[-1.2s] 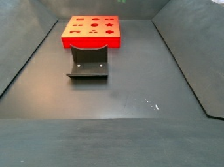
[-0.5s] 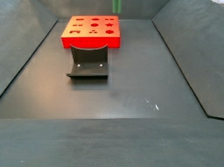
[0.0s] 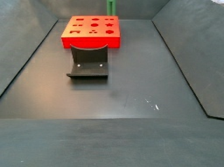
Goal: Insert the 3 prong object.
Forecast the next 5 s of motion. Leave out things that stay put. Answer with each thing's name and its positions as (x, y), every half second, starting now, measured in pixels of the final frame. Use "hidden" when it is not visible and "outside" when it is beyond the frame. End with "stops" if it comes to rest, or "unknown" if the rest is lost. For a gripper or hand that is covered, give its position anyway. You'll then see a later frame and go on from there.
green three-prong peg: (111, 7) (104, 9) (93, 9) (86, 11) (88, 14) (90, 15) (91, 15) (90, 15) (91, 15) stops

